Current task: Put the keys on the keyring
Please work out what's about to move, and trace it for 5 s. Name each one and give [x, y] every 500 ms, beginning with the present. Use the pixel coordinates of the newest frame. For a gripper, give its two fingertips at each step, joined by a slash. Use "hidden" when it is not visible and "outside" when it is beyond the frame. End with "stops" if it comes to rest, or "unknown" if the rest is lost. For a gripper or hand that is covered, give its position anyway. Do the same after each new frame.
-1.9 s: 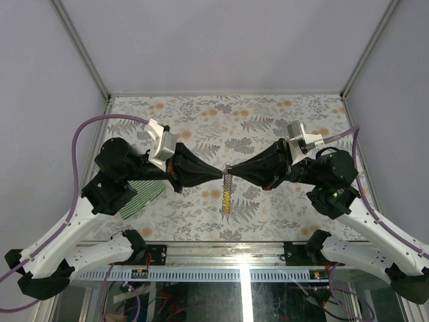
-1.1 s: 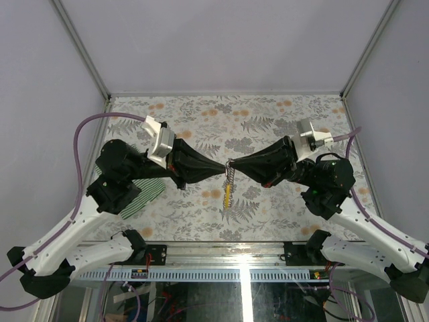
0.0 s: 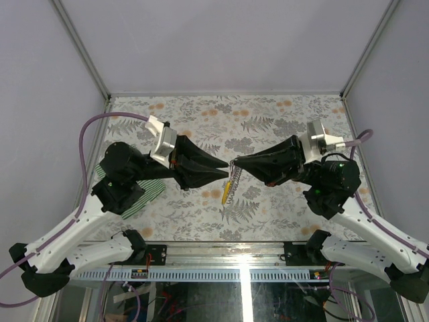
large metal keyring with yellow grip: [232, 183] [233, 186] [233, 190] [233, 191] [231, 191] [229, 189] [226, 190] [222, 194] [222, 197] [225, 198] [226, 198]
robot's left gripper: [229, 165]/[229, 172] [227, 165]/[226, 174] [231, 166]/[230, 175] [233, 167]/[232, 173] [234, 170]/[233, 171] [229, 169]/[229, 169] [224, 176]/[225, 177] [222, 182]/[222, 182] stops
robot's right gripper: [235, 159]/[235, 159] [235, 164]/[235, 164] [233, 164]/[233, 164] [233, 166]/[233, 166] [233, 166]/[233, 166] [239, 172]/[240, 161] [229, 175]/[231, 164] [224, 180]/[225, 169] [223, 183]/[224, 175] [223, 183]/[223, 180] [223, 184]/[223, 179]

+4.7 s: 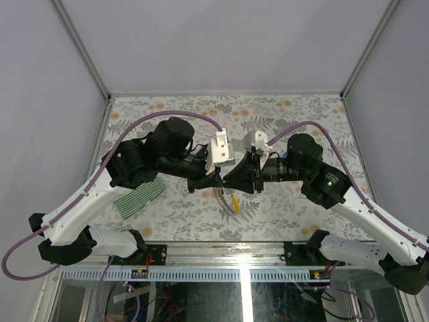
large metal keyring with yellow grip: [227, 198] [226, 199] [225, 200] [226, 202] [230, 200] [236, 185] [241, 189] [248, 203] [244, 209] [232, 205] [228, 202]
robot's left gripper: [222, 184]/[222, 184] [223, 184]/[223, 184] [222, 181]/[222, 185] [219, 179]/[219, 188] [220, 171]/[221, 181] [219, 158]/[224, 173] [217, 146]/[231, 163] [198, 137]/[219, 148] [191, 144]/[213, 153] [182, 148]/[205, 156] [177, 153]/[201, 158]
robot's right gripper: [223, 184]/[223, 179] [223, 182]/[223, 181] [224, 182]/[224, 182] [231, 182]/[231, 182] [232, 180]/[232, 180] [236, 164]/[236, 164] [243, 169]/[243, 169] [255, 187]/[255, 187] [250, 196]/[250, 196] [223, 182]/[225, 181] [238, 168]/[249, 164]

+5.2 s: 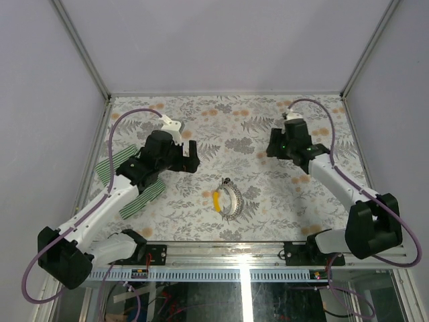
key with blue tag: hidden [286, 155] [284, 156] [283, 157] [283, 158] [282, 158] [282, 158] hidden [274, 197] [272, 206] [268, 210]
robot's left gripper: [176, 157]/[199, 160] [178, 162]/[200, 167] [179, 161]/[200, 166] [181, 163]/[201, 167] stops
robot's right gripper: [267, 151]/[280, 152] [283, 152]/[294, 156] [282, 152]/[289, 155] [282, 152]/[288, 154] [283, 154]/[286, 155] [283, 155]/[284, 155] [284, 155]/[284, 155] [283, 155]/[283, 155] [280, 186]/[280, 186] [279, 212]/[279, 212] [267, 200]/[267, 200]

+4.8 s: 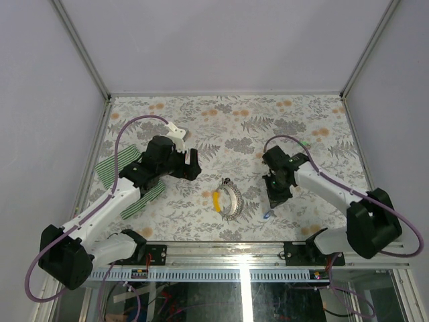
large metal keyring with yellow grip: [228, 201] [228, 201] [228, 201] [228, 201] [229, 202] [227, 202] [226, 202] [225, 203] [224, 202] [227, 195] [233, 179]
key with blue tag: [269, 213] [264, 206] [261, 201] stops
robot's left gripper: [183, 164]/[201, 169] [187, 171]/[204, 174] [204, 192]/[219, 198] [211, 187]/[223, 192] [218, 188]/[223, 190] [219, 190]/[219, 190] [217, 188]/[218, 189] [219, 187]/[219, 188] [218, 187]/[219, 187] [216, 175]/[224, 181] [220, 160]/[229, 172]
robot's right gripper: [272, 207]/[272, 207] [257, 189]/[262, 188] [257, 181]/[265, 179] [260, 185]/[267, 184] [260, 186]/[267, 185] [253, 187]/[262, 186] [241, 186]/[250, 183] [230, 191]/[238, 187] [229, 193]/[231, 191] [231, 186]/[231, 186] [241, 165]/[241, 165]

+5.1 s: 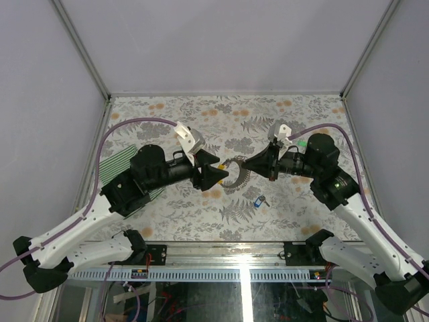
large metal keyring with yellow grip: [235, 174] [237, 174] [236, 176] [235, 178] [225, 168] [222, 154] [219, 140] [216, 126] [216, 120] [219, 121] [221, 122]
key with black head: hidden [231, 169] [232, 172] [232, 172] [217, 165] hidden hidden hidden hidden hidden hidden
robot's left gripper: [222, 161]/[229, 173] [229, 165]/[233, 175] [231, 175]/[232, 177] [231, 176]/[232, 177] [218, 169]/[219, 170] [216, 158]/[217, 160] [216, 144]/[217, 145] [211, 130]/[212, 130] [212, 123]/[213, 124] [216, 125]/[216, 126] [216, 125]/[217, 126]
robot's right gripper: [243, 164]/[243, 164] [245, 164]/[245, 164] [246, 165]/[246, 165] [247, 170]/[249, 159] [259, 160]/[266, 147] [255, 159]/[264, 148] [250, 150]/[257, 144] [245, 122]/[248, 122] [229, 119]/[231, 119] [221, 116]/[223, 117] [221, 115]/[222, 115]

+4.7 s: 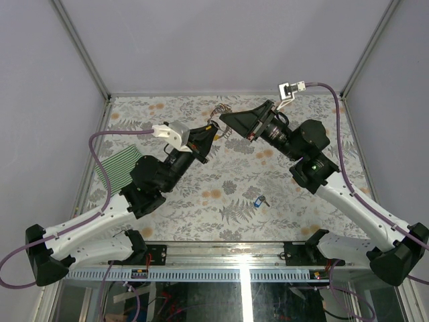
large metal keyring with yellow grip: [221, 121] [221, 122] [222, 123] [222, 123] [220, 128] [221, 146] [233, 167] [235, 178] stops
key with black head: hidden hidden hidden hidden hidden hidden [222, 163] [226, 174] [230, 180] [228, 182] [228, 183]
robot's left gripper: [216, 125]/[217, 126] [217, 126]/[218, 127] [218, 127]/[219, 127] [219, 126]/[219, 127] [219, 130]/[220, 130] [210, 135]/[217, 141] [205, 143]/[210, 151] [225, 157]/[227, 162] [229, 159]/[230, 163] [232, 162]/[233, 167] [234, 162]/[234, 166]
robot's right gripper: [221, 115]/[223, 116] [220, 115]/[221, 115] [221, 113]/[222, 113] [221, 113]/[221, 113] [222, 114]/[222, 114] [220, 127]/[220, 127] [237, 149]/[237, 149] [234, 157]/[234, 157] [236, 162]/[236, 162] stops

